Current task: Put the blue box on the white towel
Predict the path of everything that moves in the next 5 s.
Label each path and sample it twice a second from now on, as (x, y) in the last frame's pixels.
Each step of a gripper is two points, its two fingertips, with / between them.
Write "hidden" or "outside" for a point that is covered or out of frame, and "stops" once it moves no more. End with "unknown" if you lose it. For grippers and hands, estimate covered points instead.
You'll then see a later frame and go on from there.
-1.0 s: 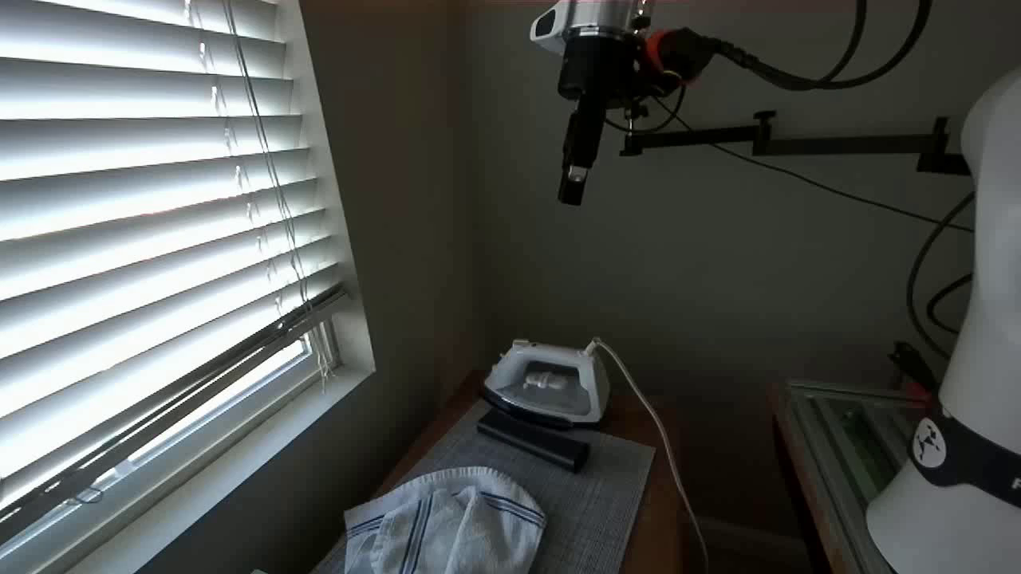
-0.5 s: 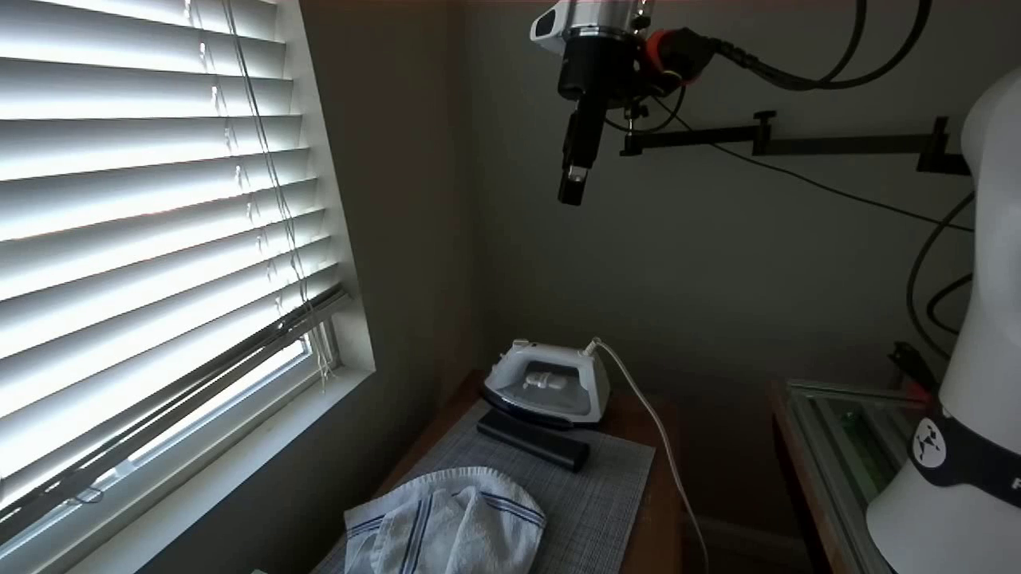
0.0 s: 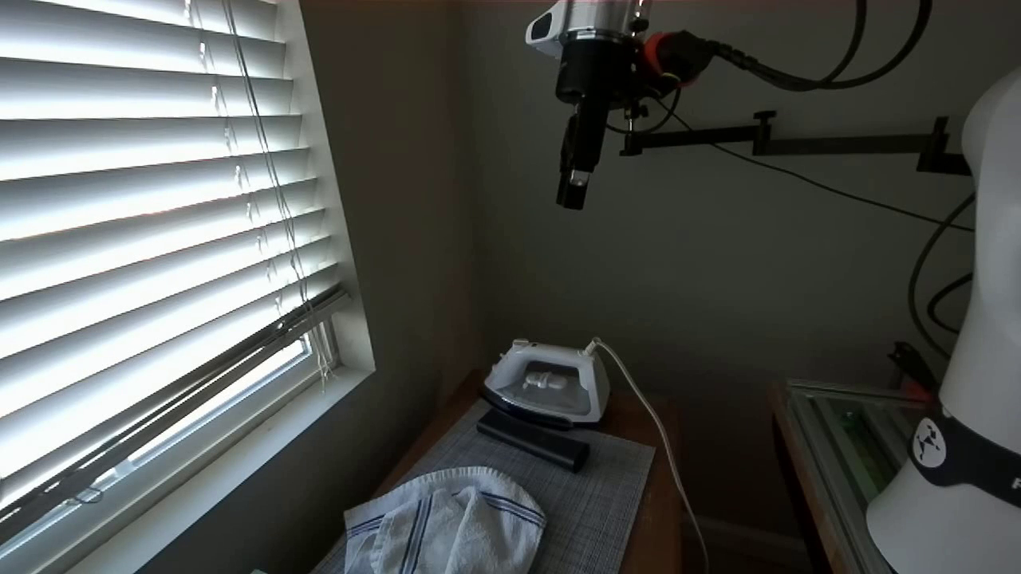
gripper: (565, 206)/(572, 210) (561, 243)/(571, 251) (569, 280)/(567, 300) (553, 297)/(561, 316) (500, 342)/(511, 373) (377, 415)/(356, 475) (344, 428)/(304, 488) (337, 484)/(262, 558) (312, 525)/outside (315, 538)/outside (321, 563)/outside

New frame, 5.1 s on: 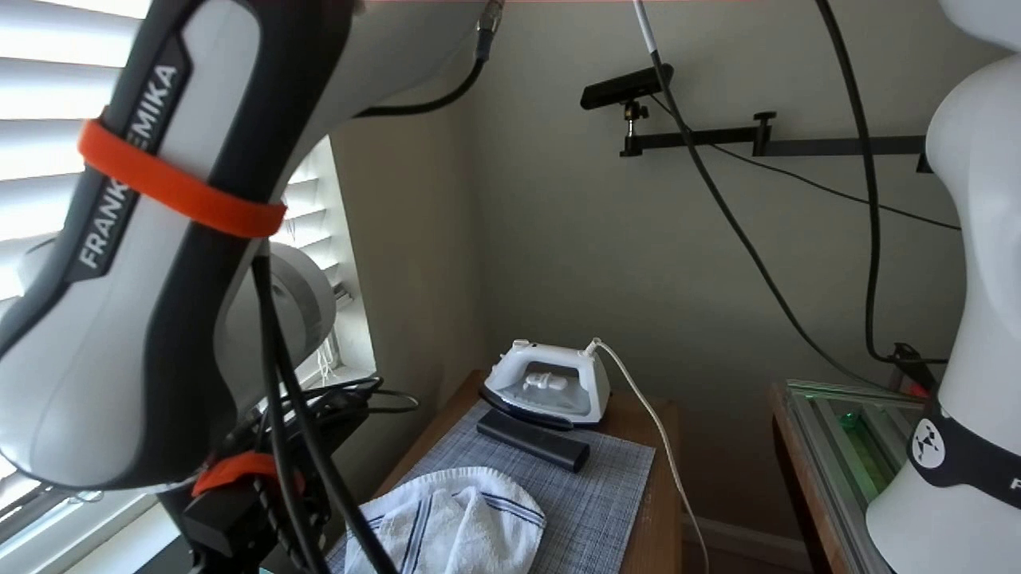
blue-green tissue box: hidden hidden hidden (287, 561) (351, 508) (444, 464) (462, 445) (443, 451) (438, 468) (432, 484) (428, 499)
gripper: (320, 570)/outside outside outside (319, 524)/(315, 528) (406, 443)/(402, 445) (489, 418)/(485, 420) (505, 408)/(501, 409) (486, 403)/(482, 405) (472, 414)/(469, 416) (467, 445)/(464, 448) (473, 438)/(443, 461)

